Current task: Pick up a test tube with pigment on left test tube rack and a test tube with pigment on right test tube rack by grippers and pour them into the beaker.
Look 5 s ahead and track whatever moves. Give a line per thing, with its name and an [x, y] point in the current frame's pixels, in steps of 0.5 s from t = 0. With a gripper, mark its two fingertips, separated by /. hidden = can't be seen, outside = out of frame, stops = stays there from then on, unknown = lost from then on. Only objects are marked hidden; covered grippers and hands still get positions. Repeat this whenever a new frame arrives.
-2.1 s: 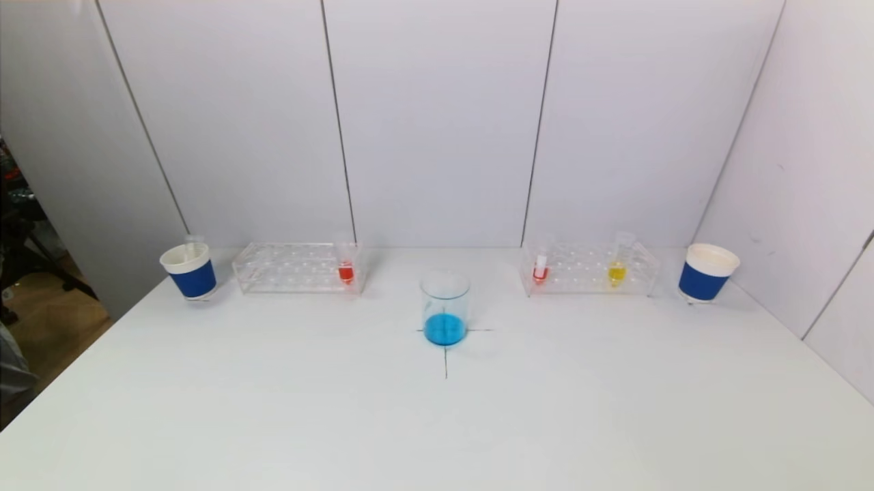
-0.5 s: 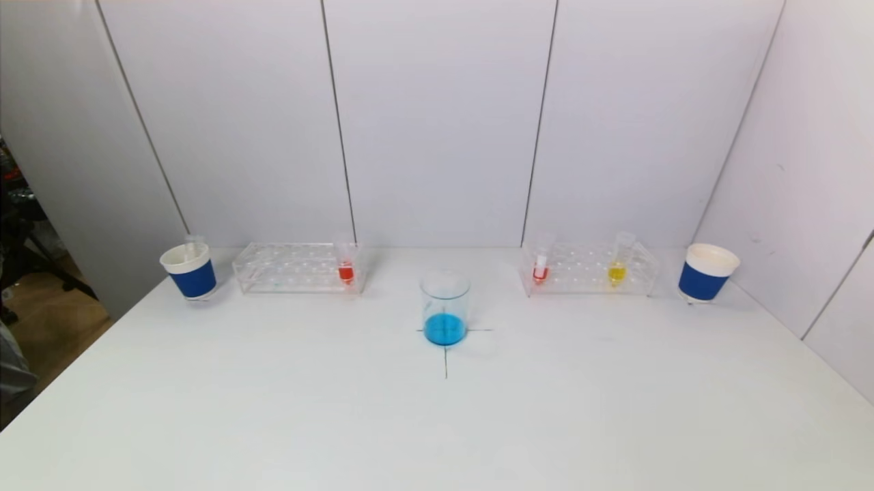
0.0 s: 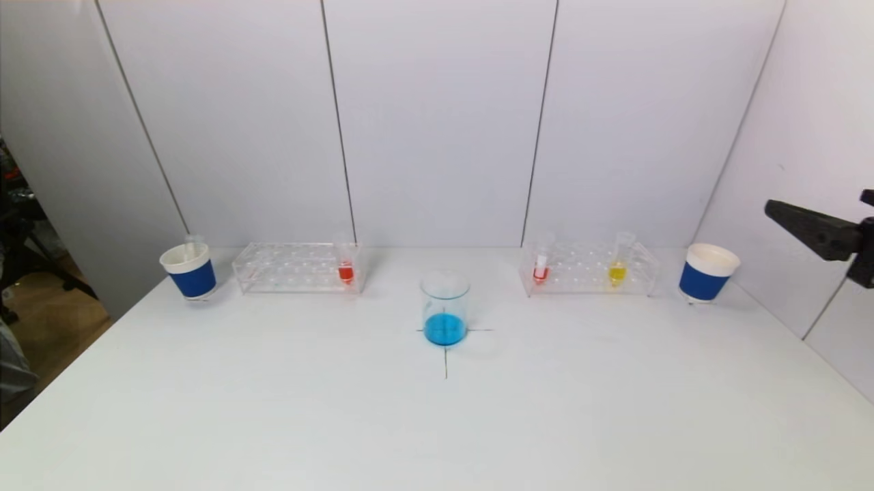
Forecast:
robot's right gripper: [787, 195]/outside [682, 215]/[755, 213] [641, 235]/[702, 236] [626, 249]/[683, 250] [621, 248]/[676, 250] [617, 243]/[671, 245] [613, 237]/[667, 239] [607, 239]/[660, 240] stops

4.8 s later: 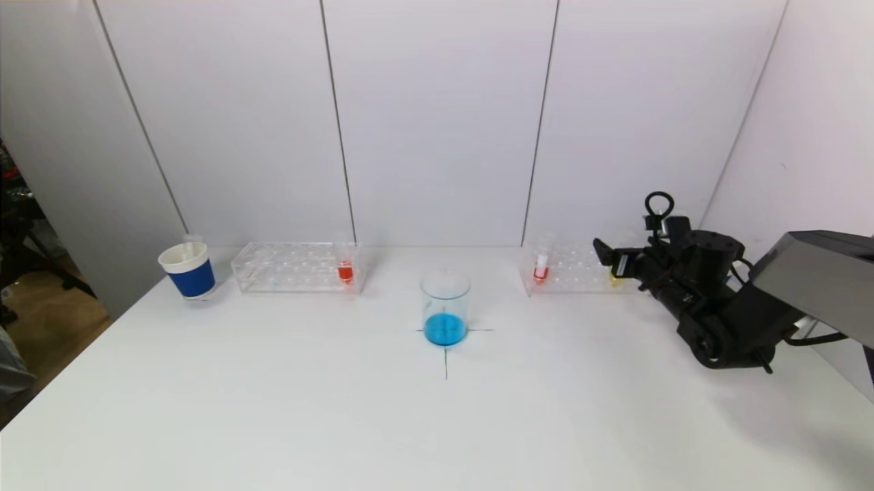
test tube with yellow liquid: [620, 261] [620, 261] [620, 261] [620, 260] [621, 259] [624, 254] [627, 248] [632, 234] [643, 200] [645, 158] [606, 130]
robot's right gripper: [603, 235]/[655, 237] [602, 236]/[654, 237] [602, 236]/[652, 238] [613, 236]/[643, 237] [622, 236]/[635, 237] [622, 236]/[635, 236] [625, 229]/[639, 229] [629, 213]/[642, 213] [640, 177]/[655, 177] [647, 126]/[663, 125] [609, 92]/[625, 90]

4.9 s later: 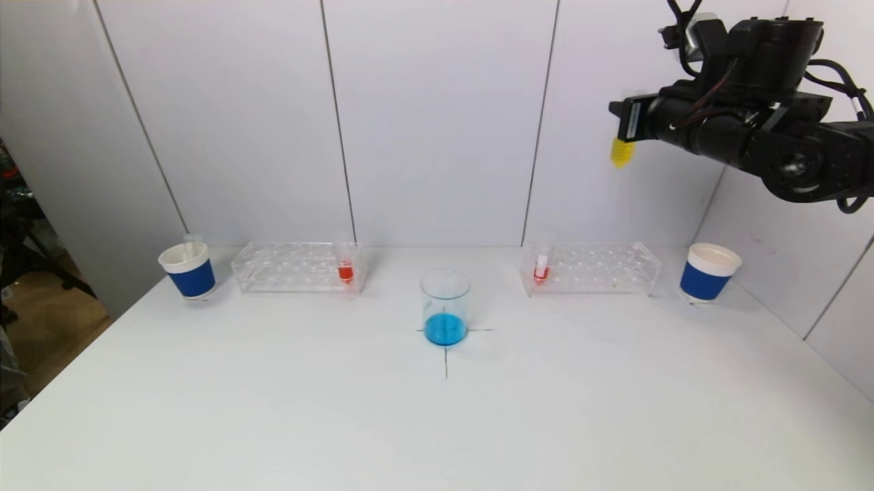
test tube with yellow liquid: [627, 130] [550, 132] [494, 151] [473, 173] [480, 179] [486, 189] [489, 197] [485, 203] [481, 209] [477, 216] [473, 220]
robot's right gripper: [623, 98]/[640, 96] [541, 103]/[556, 97] [471, 123]/[484, 114] [449, 155]/[458, 142] [458, 167]/[464, 151] [459, 181]/[463, 165] [467, 196]/[468, 180] [461, 202]/[461, 185] [456, 209]/[455, 193] [448, 215]/[447, 200] [446, 222]/[444, 206]

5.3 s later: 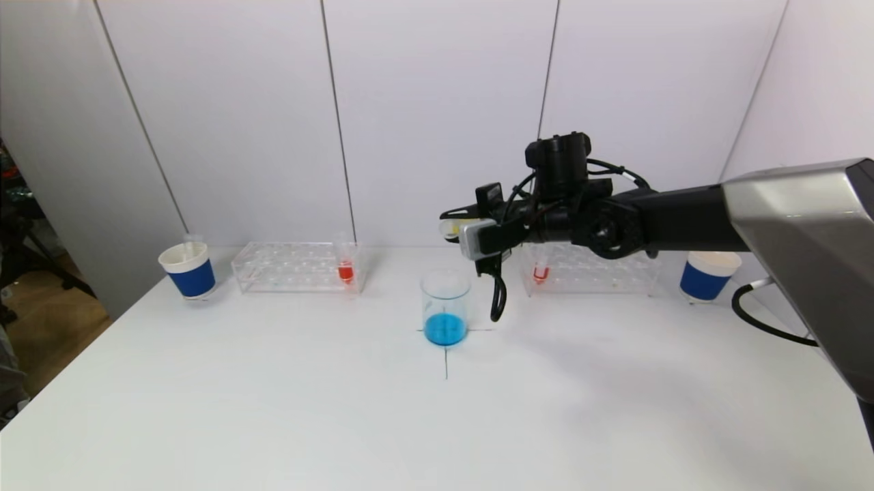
test tube with yellow liquid: [472, 222] [471, 224] [471, 225] [472, 226] [472, 227] [473, 224] [475, 218] [478, 210] [479, 208] [480, 202] [480, 192]
robot's right gripper: [447, 226]/[444, 211] [446, 225]/[443, 210] [446, 225]/[442, 211] [447, 229]/[444, 215] [447, 231]/[444, 217] [448, 228]/[445, 214] [449, 221]/[444, 208] [455, 214]/[450, 202] [456, 207]/[451, 196] [449, 215]/[444, 202] [450, 195]/[450, 178]

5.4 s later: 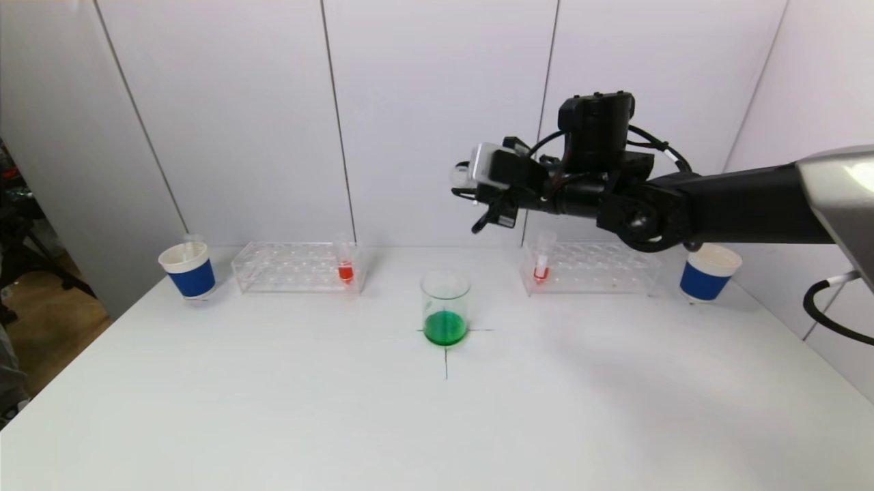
test tube with yellow liquid: [481, 184] [513, 166] [545, 149] [581, 130] [664, 105] [740, 135] [775, 157] [760, 177] [746, 198] [730, 219] [722, 233]
robot's right gripper: [458, 176]/[462, 160] [474, 147]/[484, 133] [511, 111]/[526, 103] [577, 87]/[594, 85] [673, 60]/[693, 61] [747, 94]/[768, 96] [783, 116]/[803, 119] [763, 153]/[782, 156] [745, 166]/[762, 169] [732, 187]/[748, 189] [726, 202]/[741, 205]

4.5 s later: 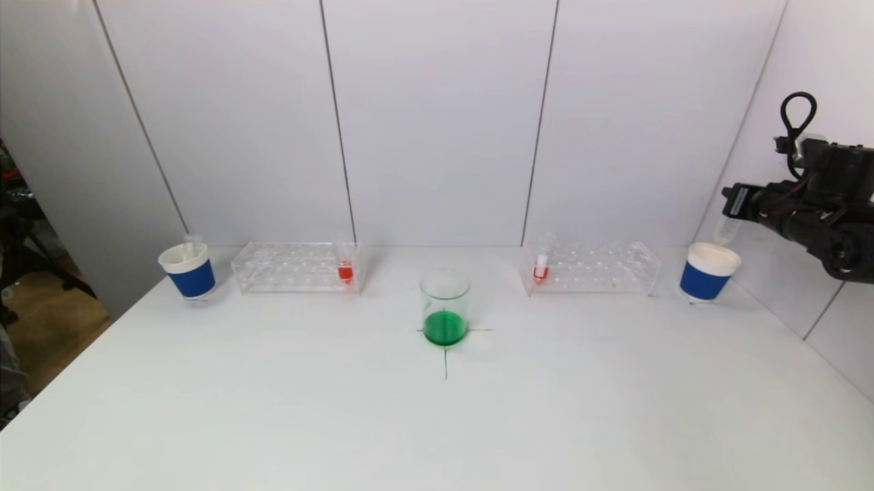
test tube with yellow liquid: [731, 218] [723, 232] [719, 242] [715, 252] [714, 255] [714, 255] [706, 262] stops
robot's right gripper: [732, 186]/[748, 189] [727, 201]/[742, 204] [721, 215]/[736, 218] [719, 220]/[733, 223] [718, 223]/[733, 225] [718, 222]/[733, 225] [712, 220]/[741, 226] [701, 215]/[758, 226] [715, 200]/[778, 211] [754, 198]/[832, 208] [811, 281]/outside

